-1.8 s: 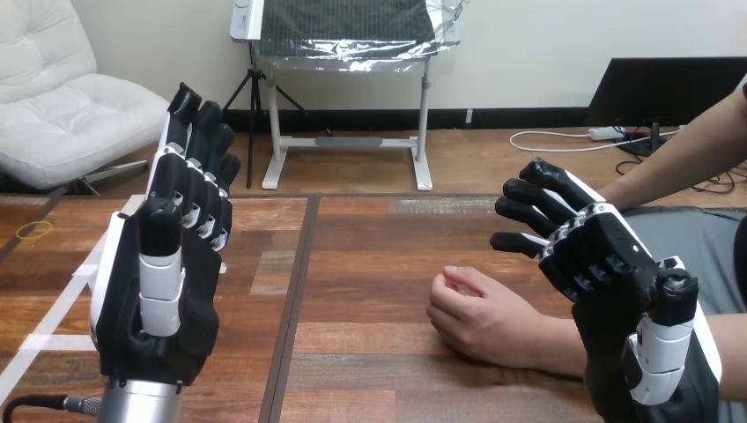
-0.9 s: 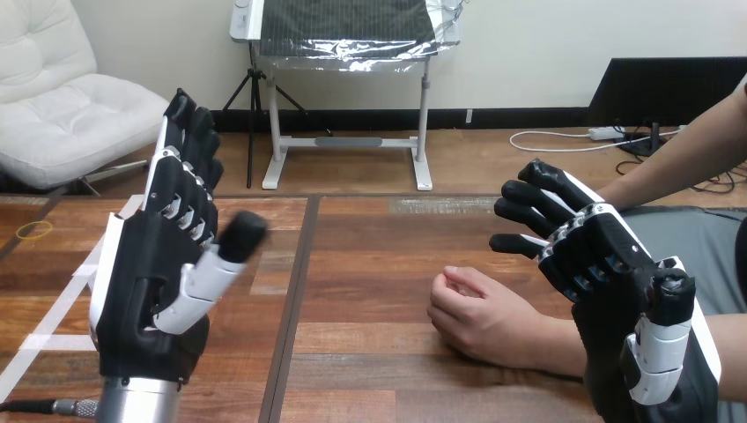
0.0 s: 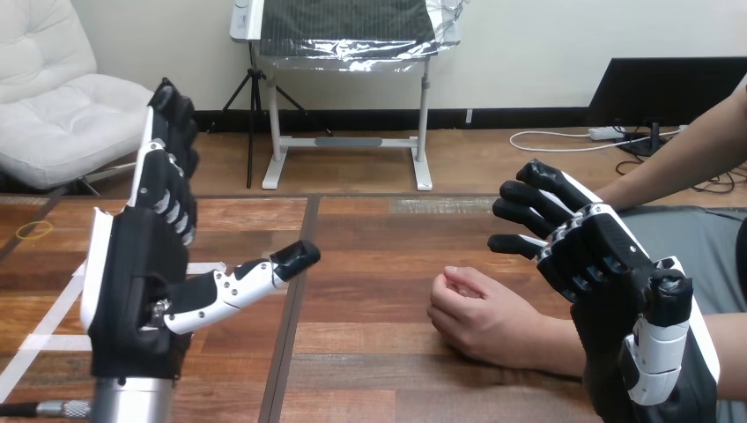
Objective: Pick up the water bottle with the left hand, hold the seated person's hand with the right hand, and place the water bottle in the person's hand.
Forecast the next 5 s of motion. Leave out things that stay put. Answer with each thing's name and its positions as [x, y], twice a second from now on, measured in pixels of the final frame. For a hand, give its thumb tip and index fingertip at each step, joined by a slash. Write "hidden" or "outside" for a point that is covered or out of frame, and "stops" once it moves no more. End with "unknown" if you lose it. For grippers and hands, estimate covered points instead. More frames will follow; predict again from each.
left robot hand: [314, 250]/[165, 79] [271, 232]/[110, 79] [228, 213]/[56, 79] [184, 195]/[1, 79] [182, 202]/[2, 88] [187, 209]/[5, 82] [190, 226]/[23, 103] [190, 239]/[33, 125] [189, 253]/[42, 146] [190, 257]/[46, 155] [190, 265]/[49, 167]

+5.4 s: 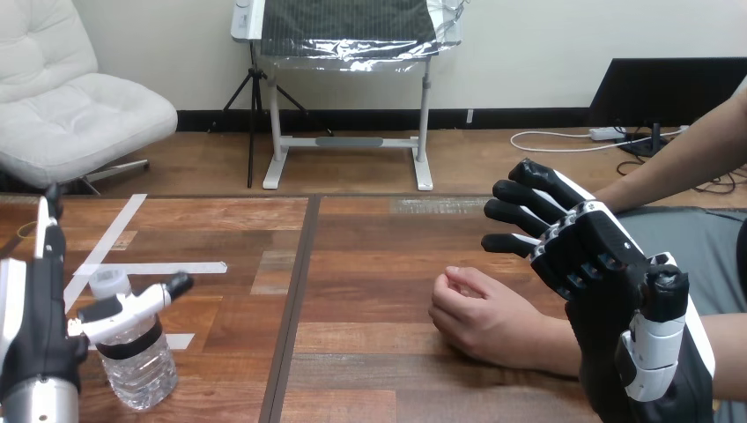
clear plastic water bottle: [131, 342] [130, 341] [124, 333] [122, 325] [124, 319] [126, 316] [129, 313] [130, 310] [130, 307] stops
left robot hand: [189, 279]/[54, 186] [188, 299]/[60, 211] [187, 307]/[66, 228] [189, 311]/[72, 240] [191, 307]/[78, 242] [192, 302]/[81, 245] [193, 297]/[84, 247] [192, 290]/[86, 250] [186, 282]/[89, 252] [181, 274]/[92, 255] [180, 270]/[100, 257]

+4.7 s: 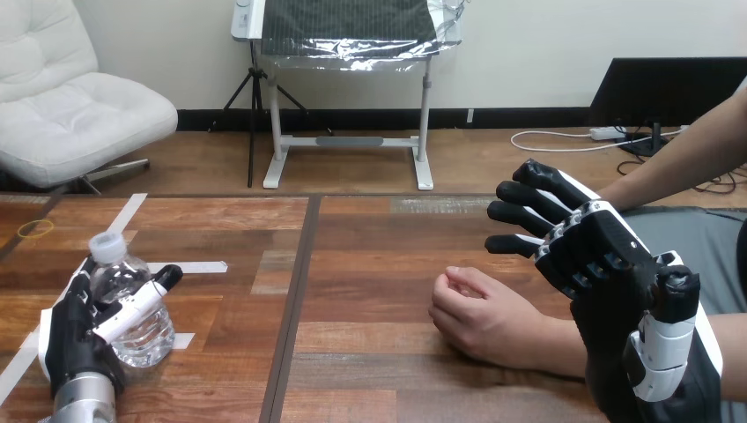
clear plastic water bottle: [128, 304] [131, 303] [124, 305] [124, 303] [124, 301] [125, 287] [132, 265] [141, 237] [146, 209] [159, 171] [177, 151]
left robot hand: [179, 271]/[93, 256] [181, 269]/[105, 257] [182, 272]/[124, 252] [181, 271]/[134, 257] [178, 267]/[139, 257] [180, 254]/[144, 246] [188, 234]/[152, 226] [202, 210]/[163, 198] [211, 181]/[172, 168] [230, 150]/[187, 127] [254, 132]/[212, 113]
right robot hand: [678, 276]/[514, 173] [679, 275]/[515, 172] [680, 275]/[518, 171] [680, 273]/[517, 171] [680, 273]/[517, 171] [671, 272]/[516, 170] [641, 267]/[512, 174] [572, 272]/[501, 191] [529, 278]/[507, 195] [521, 269]/[519, 171] [524, 278]/[526, 165]

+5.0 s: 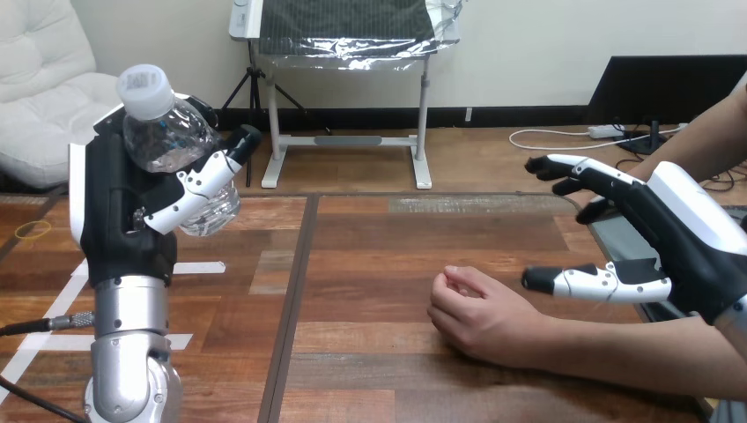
clear plastic water bottle: [177, 151] [180, 159] [181, 162] [175, 155] [170, 153] [169, 153] [166, 154] [165, 154] [164, 154] [158, 154] [150, 154]
left robot hand: [254, 132]/[212, 113] [254, 139]/[214, 119] [256, 143]/[216, 124] [251, 133]/[212, 116] [248, 131]/[208, 115] [247, 131]/[206, 115] [244, 131]/[204, 116] [243, 131]/[204, 117] [242, 131]/[203, 117] [236, 130]/[197, 117] [229, 128]/[189, 116]
right robot hand: [524, 278]/[526, 165] [533, 324]/[525, 200] [536, 363]/[518, 249] [539, 379]/[526, 279] [544, 385]/[532, 290] [545, 385]/[532, 292] [552, 389]/[537, 296] [559, 394]/[541, 301] [560, 392]/[542, 304] [555, 386]/[540, 303] [550, 381]/[541, 301]

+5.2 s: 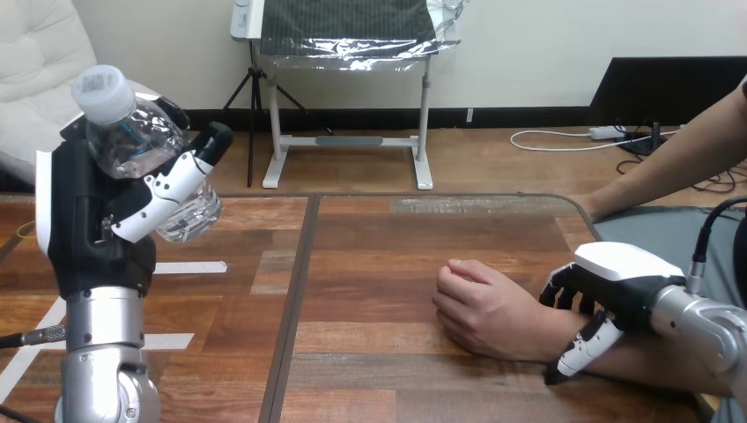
clear plastic water bottle: [147, 153] [145, 152] [145, 152] [138, 152] [132, 152] [130, 150] stops
left robot hand: [225, 127]/[186, 116] [224, 126]/[184, 115] [224, 126]/[183, 115] [217, 124]/[177, 114] [211, 122]/[172, 113] [210, 120]/[170, 112] [206, 120]/[166, 112] stops
right robot hand: [549, 379]/[543, 300] [546, 376]/[542, 299] [544, 372]/[545, 299] [546, 373]/[548, 300] [549, 374]/[550, 300] [558, 373]/[553, 298] [564, 372]/[553, 295] [565, 372]/[554, 293] [565, 373]/[555, 294] [564, 378]/[557, 297] [567, 388]/[561, 305]
person's hand: [449, 263]/[445, 279] [447, 263]/[444, 279] [447, 262]/[444, 278] [446, 265]/[442, 281] [445, 268]/[441, 283] [444, 268]/[440, 283] [441, 268]/[438, 283] [438, 269]/[436, 284] [439, 271]/[436, 286] [442, 273]/[438, 288] [445, 278]/[441, 292]

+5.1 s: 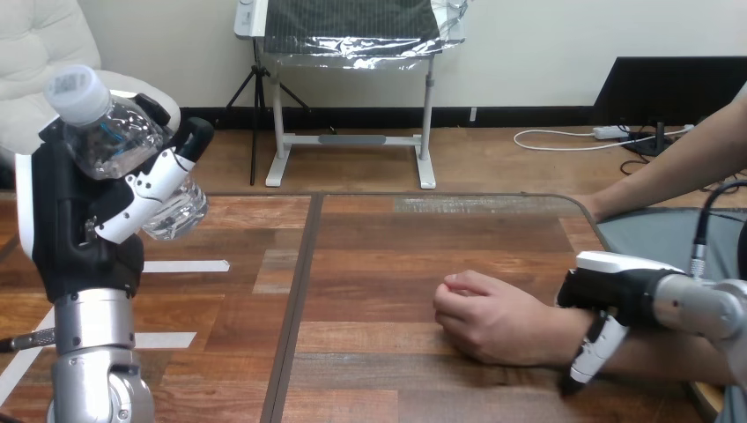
clear plastic water bottle: [126, 152] [136, 159] [151, 165] [166, 161] [177, 159] [189, 158] [219, 162] [250, 167] [280, 172] [313, 178] [333, 182]
left robot hand: [205, 123]/[165, 113] [213, 132]/[175, 122] [225, 140]/[187, 129] [238, 137]/[202, 124] [248, 136]/[212, 124] [258, 136]/[223, 124] [285, 142]/[251, 130] [312, 149]/[279, 136] [338, 155]/[307, 141] [371, 163]/[341, 151] [390, 168]/[361, 157]
right robot hand: [567, 390]/[561, 306] [575, 393]/[568, 307] [576, 377]/[573, 296] [572, 365]/[570, 284] [570, 357]/[568, 274] [568, 348]/[565, 263] [557, 337]/[554, 252] [545, 325]/[544, 242] [533, 313]/[533, 231] [509, 304]/[512, 223] [494, 298]/[498, 217]
person's hand: [446, 279]/[441, 293] [451, 279]/[444, 294] [451, 266]/[437, 285] [449, 250]/[424, 274] [448, 236]/[414, 270] [447, 222]/[404, 265] [439, 212]/[393, 259] [431, 201]/[381, 252] [423, 190]/[370, 245] [401, 187]/[345, 249] [389, 185]/[330, 251]

